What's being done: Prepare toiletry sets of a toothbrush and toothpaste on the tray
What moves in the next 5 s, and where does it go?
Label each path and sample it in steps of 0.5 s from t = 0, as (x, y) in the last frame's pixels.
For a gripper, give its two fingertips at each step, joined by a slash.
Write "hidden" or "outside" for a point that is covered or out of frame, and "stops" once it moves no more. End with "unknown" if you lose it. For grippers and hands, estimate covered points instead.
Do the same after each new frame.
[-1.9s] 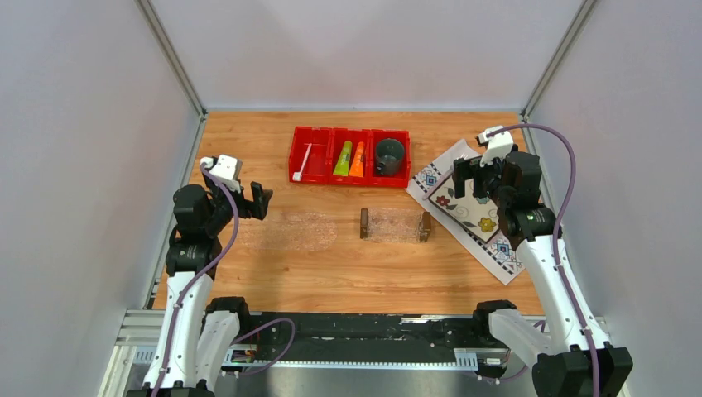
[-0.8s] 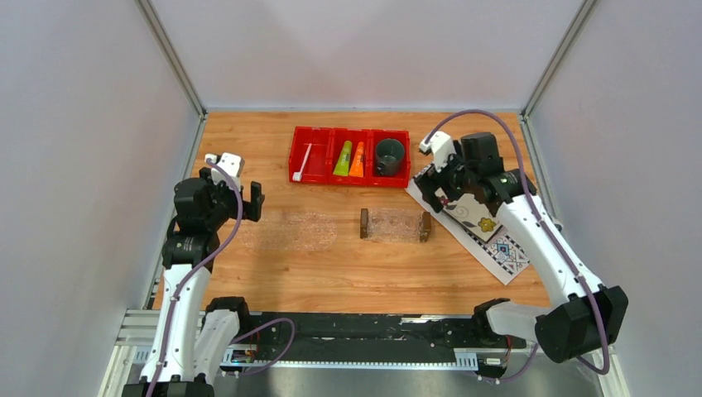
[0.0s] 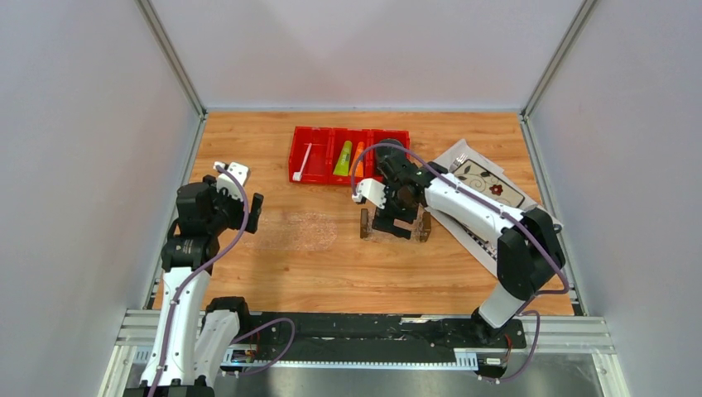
clear holder with brown wooden ends: (395, 225) (395, 225) (393, 223) (381, 220) (361, 217) stops
robot's left gripper: (229, 198)/(259, 209) (232, 198)/(261, 210) (232, 198)/(261, 211) (222, 205)/(252, 216) (214, 218)/(241, 223) (224, 222)/(248, 224) (229, 227)/(251, 228) (230, 220)/(251, 221) (231, 223)/(250, 223) (237, 231)/(254, 229) (240, 230)/(257, 228)
robot's right gripper: (398, 236)/(404, 206) (398, 237)/(402, 208) (397, 236)/(400, 214) (387, 233)/(389, 210) (362, 228)/(363, 203) stops

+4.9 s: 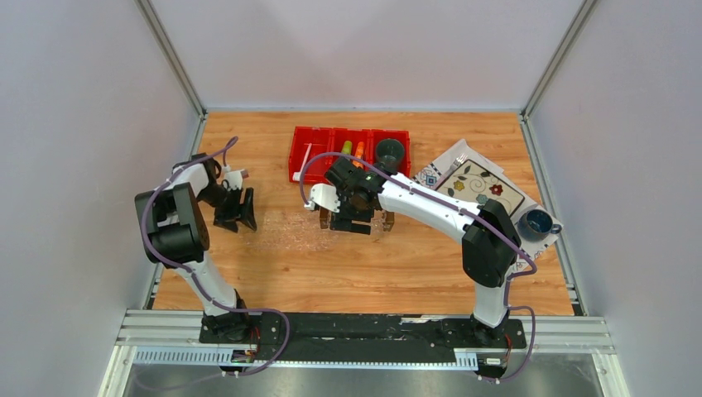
clear holder with brown wooden ends: (358, 216) (358, 216) (358, 216) (347, 214) (334, 216) (324, 221) (321, 224) (324, 226) stops
clear textured oval tray: (290, 231) (300, 231) (312, 230) (316, 230) stops
robot's left gripper: (239, 230)/(257, 228) (248, 229)/(266, 227) (262, 229)/(279, 227) (265, 225)/(284, 224) (247, 219)/(267, 217) (245, 222)/(264, 221) stops
robot's right gripper: (360, 229)/(363, 203) (361, 228)/(363, 203) (361, 228)/(363, 202) (351, 223)/(353, 198) (337, 226)/(337, 202) (329, 231)/(329, 207) (328, 235)/(328, 211) (332, 238)/(333, 215) (335, 237)/(336, 213) stops

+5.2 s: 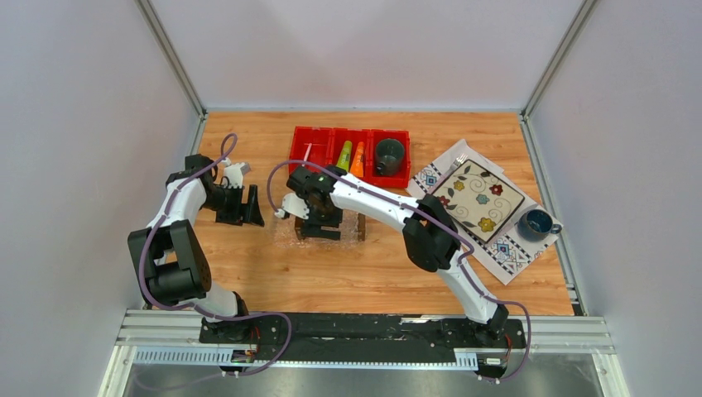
robot's right gripper: (336, 238)/(338, 214) (335, 239)/(337, 216) (335, 240)/(337, 216) (335, 239)/(337, 216) (335, 240)/(338, 213) (336, 240)/(339, 210) (337, 215)/(345, 184) (378, 167)/(393, 146) (385, 164)/(397, 149) (392, 170)/(400, 154) (395, 169)/(400, 155)

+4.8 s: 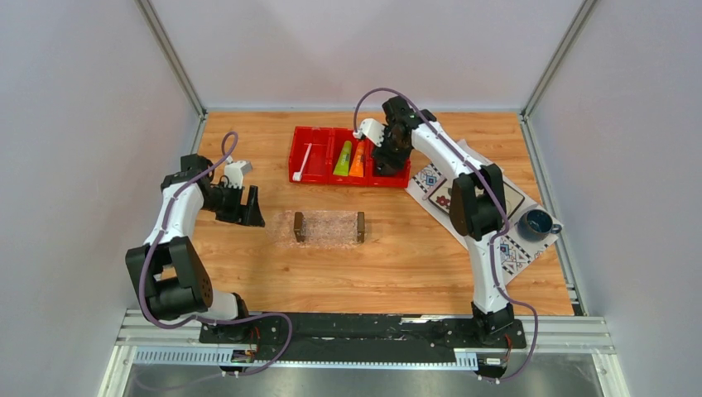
dark grey mug: (388, 157) (388, 157) (388, 157) (390, 154) (391, 149) (393, 139) (372, 157) (345, 178) (334, 184) (330, 188) (329, 191)
robot's left gripper: (245, 221)/(264, 224) (247, 224)/(265, 226) (246, 220)/(264, 223) (245, 219)/(264, 221) (244, 216)/(263, 219) (245, 199)/(263, 204) (265, 180)/(283, 197) (285, 187)/(301, 210) (294, 182)/(310, 204) (303, 177)/(318, 200) (316, 188)/(320, 195)
robot's right gripper: (395, 167)/(400, 152) (394, 169)/(397, 159) (394, 168)/(395, 161) (396, 165)/(396, 163) (398, 157)/(398, 155) (399, 150)/(400, 147) (372, 170)/(373, 167) (347, 191)/(348, 188) (337, 195)/(338, 192) (331, 201)/(332, 199) (329, 202)/(330, 199)

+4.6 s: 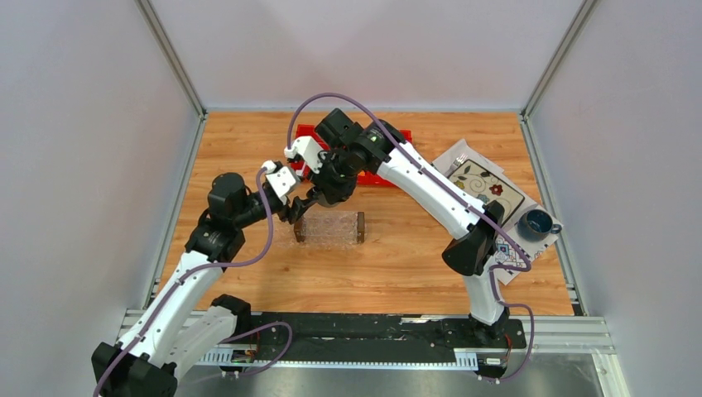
robot's left gripper: (306, 179)/(318, 198) (319, 193)/(319, 193) (317, 194)/(318, 196) (317, 195)/(318, 197) (315, 193)/(317, 196) (315, 194)/(317, 196) (315, 194)/(317, 196) (315, 193)/(317, 196) (315, 193)/(316, 195) (307, 183)/(319, 199) (302, 164)/(318, 182)
robot's right gripper: (330, 201)/(331, 199) (330, 201)/(330, 199) (326, 203)/(328, 198) (331, 203)/(335, 191) (338, 196)/(345, 181) (352, 173)/(364, 157) (344, 179)/(356, 165) (340, 182)/(347, 174) (341, 180)/(343, 178) (346, 176)/(347, 174) (355, 170)/(356, 169)

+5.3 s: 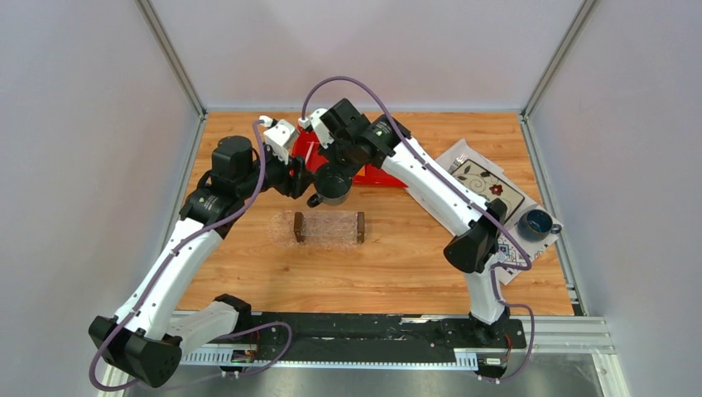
dark grey mug: (331, 185) (327, 179) (322, 182) (320, 176) (316, 169) (313, 169) (311, 171) (307, 173) (290, 183) (273, 193) (272, 202)
robot's left gripper: (301, 163)/(317, 175) (296, 170)/(311, 177) (298, 169)/(311, 174) (297, 169)/(305, 172) (296, 165)/(305, 166) (299, 167)/(305, 168) (299, 162)/(299, 162) (294, 169)/(294, 169) (275, 175)/(275, 175) (255, 189)/(255, 189) (256, 201)/(256, 201)
robot's right gripper: (344, 170)/(345, 169) (339, 165)/(340, 164) (334, 168)/(335, 167) (333, 165)/(335, 164) (331, 159)/(332, 158) (329, 160)/(331, 159) (327, 157)/(328, 156) (316, 154)/(330, 146) (323, 153)/(348, 138) (360, 152)/(389, 138) (376, 164)/(404, 147)

